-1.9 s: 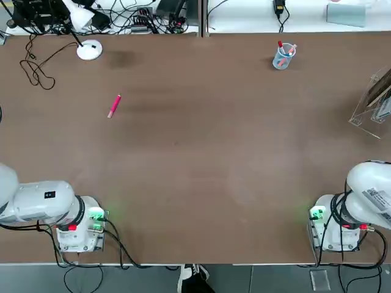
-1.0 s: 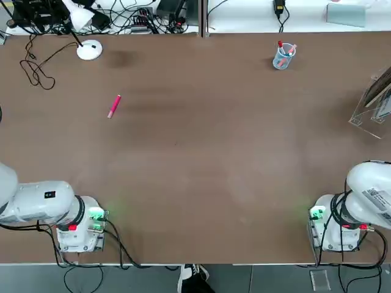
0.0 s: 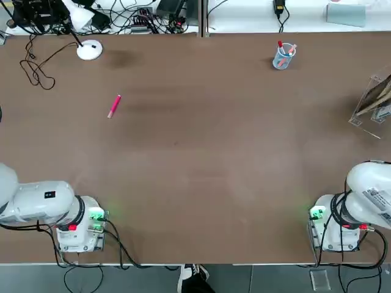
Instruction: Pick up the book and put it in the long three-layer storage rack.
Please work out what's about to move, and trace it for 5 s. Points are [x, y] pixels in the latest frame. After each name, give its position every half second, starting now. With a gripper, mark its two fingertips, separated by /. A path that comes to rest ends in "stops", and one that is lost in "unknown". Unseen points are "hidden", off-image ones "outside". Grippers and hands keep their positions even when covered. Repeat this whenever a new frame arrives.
right gripper: outside [386, 73]/[390, 85] [384, 70]/[390, 82] [376, 68]/[390, 78] [363, 65]/[384, 73] [350, 63]/[371, 68] [336, 61]/[358, 64] [329, 57]/[351, 57] [333, 50]/[355, 47] [336, 42]/[359, 38] [330, 30]/[356, 28]

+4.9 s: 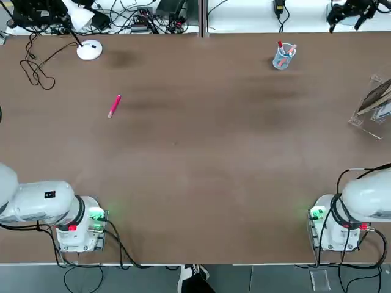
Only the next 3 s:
right gripper: [331, 32]/[356, 30] [327, 23]/[354, 20] [331, 22]/[358, 20] [337, 22]/[364, 21] [340, 20]/[368, 19] stops

